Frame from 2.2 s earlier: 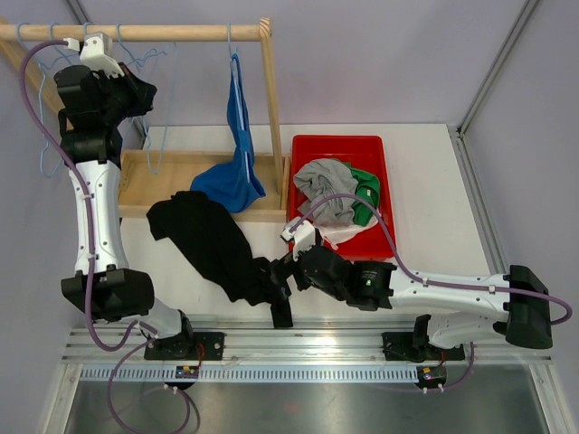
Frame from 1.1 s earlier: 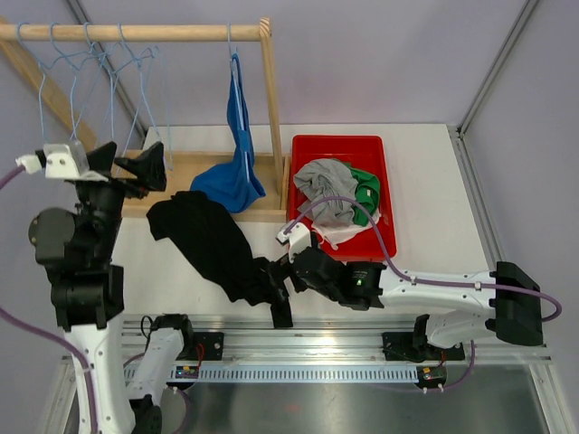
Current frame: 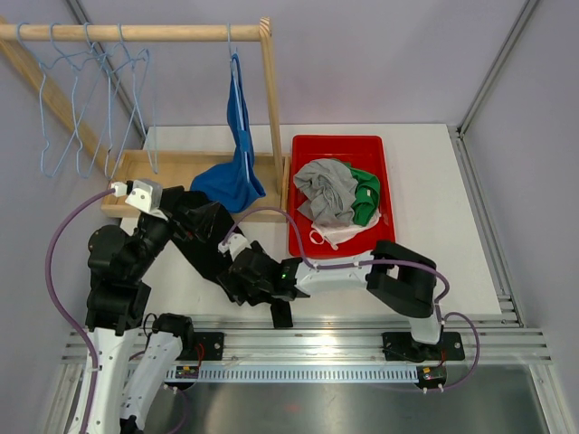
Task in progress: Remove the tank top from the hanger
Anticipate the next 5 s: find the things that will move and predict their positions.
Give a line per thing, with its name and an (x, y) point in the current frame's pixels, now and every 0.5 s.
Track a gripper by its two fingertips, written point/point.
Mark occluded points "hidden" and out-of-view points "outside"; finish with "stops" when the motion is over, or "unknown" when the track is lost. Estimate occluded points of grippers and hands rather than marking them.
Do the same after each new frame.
black tank top: (217, 249) (217, 248) (223, 250) (248, 262) (299, 259) (332, 217) (332, 181) (331, 177) (329, 189) (336, 199) (336, 199)
robot's right gripper: (233, 290)/(254, 268) (236, 279)/(245, 270) (246, 274)/(246, 274) (293, 275)/(293, 275) (331, 235)/(331, 235) (356, 160)/(356, 160) (361, 114)/(361, 114) (355, 134)/(355, 134) (345, 158)/(360, 157) (337, 159)/(369, 156) (335, 160)/(366, 157)

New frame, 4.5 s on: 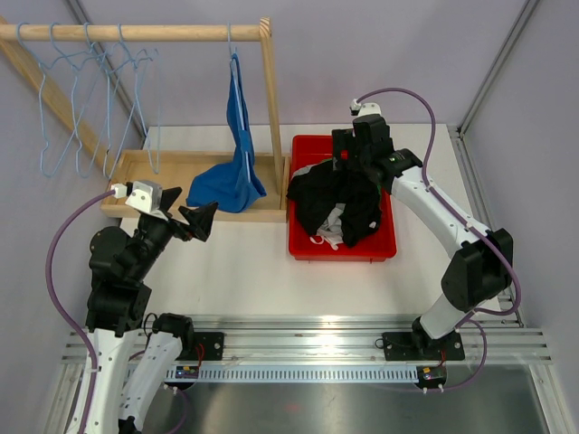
blue tank top: (233, 163) (233, 163) (233, 163) (233, 163) (233, 163) (233, 163) (233, 163) (231, 161) (230, 157) (227, 152) (235, 139)
light blue wire hanger: (239, 108) (239, 108) (239, 108) (239, 108) (239, 108) (239, 108) (239, 108) (239, 108) (237, 103) (231, 98) (220, 94)
robot's left gripper: (182, 188)/(216, 200) (182, 188)/(216, 199) (207, 183)/(235, 202) (235, 128)/(266, 153) (221, 70)/(264, 78) (213, 70)/(256, 71) (215, 77)/(251, 76) (234, 79)/(235, 79) (237, 79)/(237, 79) (233, 70)/(233, 70) (218, 59)/(219, 59)
robot's right gripper: (337, 159)/(369, 156) (335, 160)/(367, 156) (325, 181)/(355, 176) (323, 202)/(351, 196) stops

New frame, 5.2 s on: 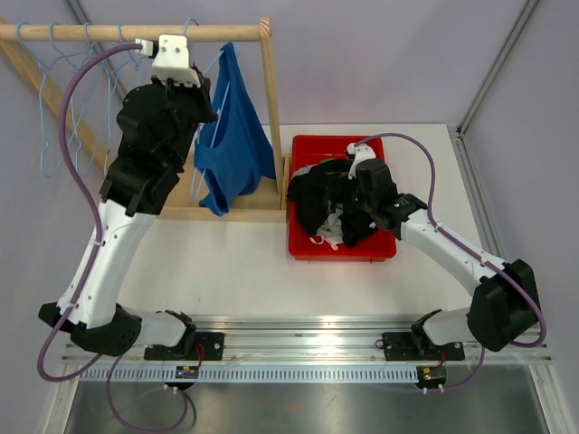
blue tank top: (233, 142) (237, 201) (245, 212) (251, 221) (250, 228) (248, 229) (252, 230) (253, 229) (254, 228) stops
light blue wire hanger: (204, 113) (221, 185) (246, 230) (257, 255) (248, 247) (246, 248) (260, 252) (258, 251) (253, 249) (249, 257) (246, 263)
robot's left gripper: (206, 79)/(207, 79) (222, 164)/(222, 164) (252, 222)/(253, 222) (277, 254)/(278, 254) (246, 239)/(247, 239) (252, 239)/(253, 240) (268, 245)/(269, 245) (269, 245)/(269, 245) (254, 240)/(255, 240) (250, 252)/(250, 252) (248, 258)/(248, 258)
robot's right gripper: (324, 200)/(353, 195) (324, 201)/(352, 196) (323, 203)/(352, 198) (326, 202)/(355, 197) (347, 183)/(379, 178) (323, 205)/(341, 189) (297, 220)/(309, 204) (301, 210)/(301, 210) (308, 208)/(308, 208) (313, 199)/(313, 199) (326, 191)/(326, 191)

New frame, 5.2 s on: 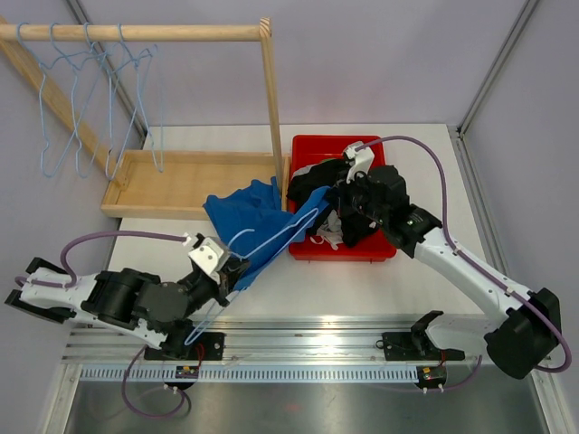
blue tank top: (260, 229) (259, 227) (263, 227) (263, 226) (267, 227) (269, 227) (272, 232) (271, 238) (267, 242) stops
light blue wire hanger: (246, 265) (267, 246) (278, 227) (284, 214) (281, 215) (270, 215) (279, 205) (279, 175) (210, 151) (169, 160) (186, 156)
robot's left gripper: (248, 260)/(248, 261) (261, 246)/(262, 246) (263, 206)/(263, 206) (267, 195)/(268, 195) (262, 205)/(263, 205) (258, 222)/(259, 223) (268, 218)/(268, 219) (279, 181)/(279, 181) (195, 146)/(196, 146) (161, 166)/(162, 166) (186, 158)/(187, 158)
robot's right gripper: (325, 193)/(325, 193) (319, 204)/(319, 204) (321, 216)/(321, 216) (320, 213)/(320, 213) (334, 204)/(334, 204) (347, 196)/(347, 196) (340, 202)/(340, 202) (318, 231)/(318, 231) (279, 249)/(279, 249) (267, 251)/(268, 251) (258, 258)/(285, 241)

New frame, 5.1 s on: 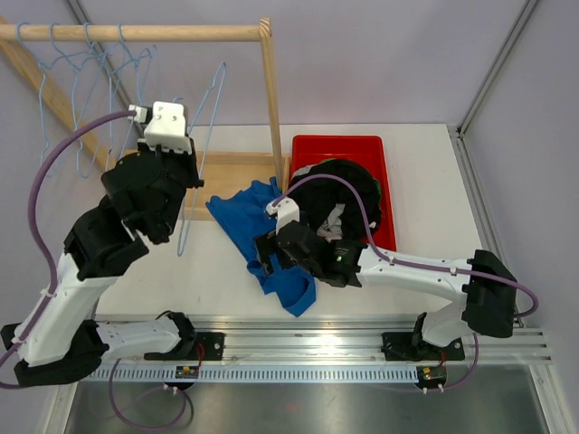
light blue wire hanger: (191, 156) (184, 103) (184, 99) (184, 103) (185, 116) (187, 172) (179, 209) (180, 208) (181, 202) (182, 198) (182, 196)
robot's left gripper: (190, 143)/(191, 143) (180, 81)/(180, 81) (181, 72)/(181, 72) (184, 76)/(185, 76) (178, 80)/(181, 80) (136, 87)/(180, 85) (174, 106)/(215, 111) (202, 163)/(239, 176) (212, 198)/(244, 211) (190, 204)/(220, 207) (165, 209)/(194, 207)
robot's right gripper: (259, 256)/(287, 239) (271, 254)/(300, 238) (276, 253)/(305, 237) (278, 254)/(307, 238) (277, 254)/(307, 239) (277, 255)/(307, 239) (277, 255)/(307, 239) (277, 255)/(306, 240) (283, 259)/(312, 244) (287, 258)/(316, 242) (293, 258)/(322, 243)

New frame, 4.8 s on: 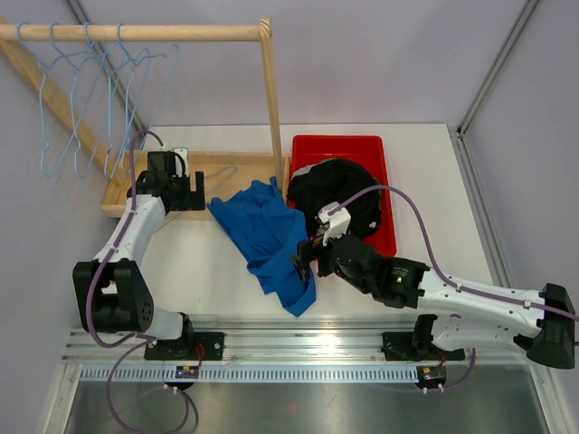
light blue wire hanger: (182, 196) (182, 196) (182, 195) (184, 193) (186, 194) (199, 197) (199, 199) (195, 205) (192, 210) stops
light blue wire hanger: (138, 99) (125, 99) (119, 98) (118, 97) (120, 97) (131, 99) (141, 97) (144, 96) (146, 96) (138, 99) (133, 99)
light blue wire hanger: (117, 100) (110, 99) (105, 98) (103, 97) (104, 97) (111, 99) stops
robot's left gripper: (171, 205)/(201, 205) (154, 211)/(182, 206) (149, 209)/(169, 204) (154, 207)/(159, 206) (156, 207)/(158, 207) (177, 213)/(178, 213) (179, 216)/(179, 216) (163, 207)/(163, 207) (157, 204)/(158, 204) (131, 215)/(153, 208) (110, 225)/(147, 208)
robot's right gripper: (291, 257)/(319, 242) (296, 261)/(324, 245) (297, 263)/(324, 247) (296, 263)/(324, 248) (298, 263)/(325, 248) (299, 261)/(327, 246) (300, 261)/(328, 246) (299, 262)/(327, 247) (278, 259)/(305, 241) (196, 248)/(219, 225) (182, 252)/(201, 229)

